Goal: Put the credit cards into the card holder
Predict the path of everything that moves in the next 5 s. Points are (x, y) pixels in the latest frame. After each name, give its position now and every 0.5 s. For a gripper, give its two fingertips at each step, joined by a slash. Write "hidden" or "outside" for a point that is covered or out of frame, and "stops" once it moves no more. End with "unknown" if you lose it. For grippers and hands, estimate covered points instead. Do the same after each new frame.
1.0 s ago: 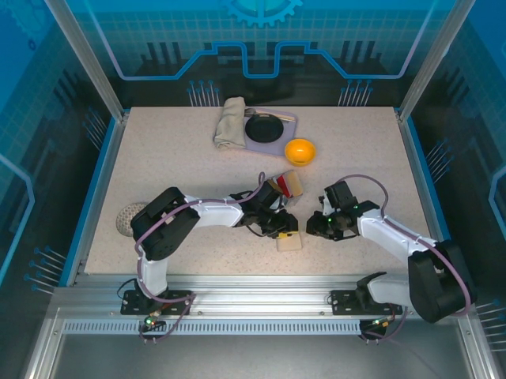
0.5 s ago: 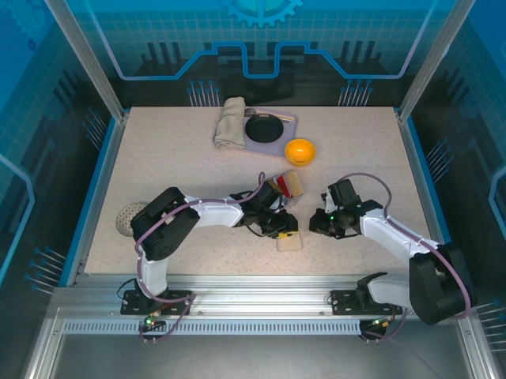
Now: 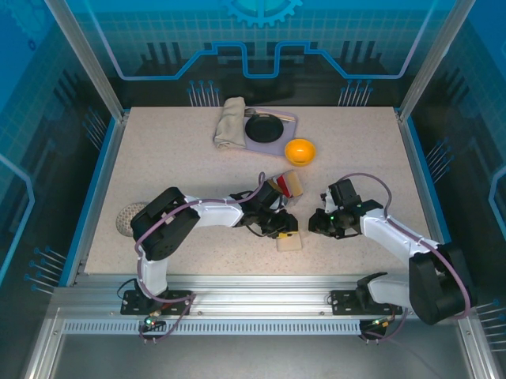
robot's left gripper: (290, 235)/(297, 232) (290, 235)/(297, 232) (288, 235)/(296, 233) (274, 230)/(284, 228) (273, 236)/(284, 234) (275, 236)/(284, 235) (275, 236)/(283, 235) (276, 236)/(283, 235) (276, 236)/(283, 235) (270, 229)/(280, 228) (192, 189)/(217, 184)
robot's right gripper: (310, 228)/(313, 229) (311, 229)/(313, 230) (311, 229)/(311, 229) (310, 229)/(310, 229) (309, 228)/(309, 228) (299, 229)/(300, 229) (294, 233)/(294, 233) (292, 233)/(292, 233) (292, 233)/(292, 233) (292, 216)/(305, 217) (339, 189)/(368, 191)

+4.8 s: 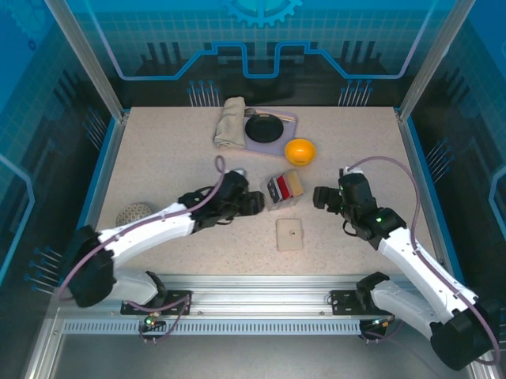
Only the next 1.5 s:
robot's left gripper: (242, 202)/(260, 201) (155, 187)/(184, 181) (161, 181)/(187, 179) (164, 177)/(190, 176)
robot's right gripper: (320, 192)/(348, 194) (338, 193)/(365, 191) (329, 178)/(355, 173) (327, 180)/(354, 177)

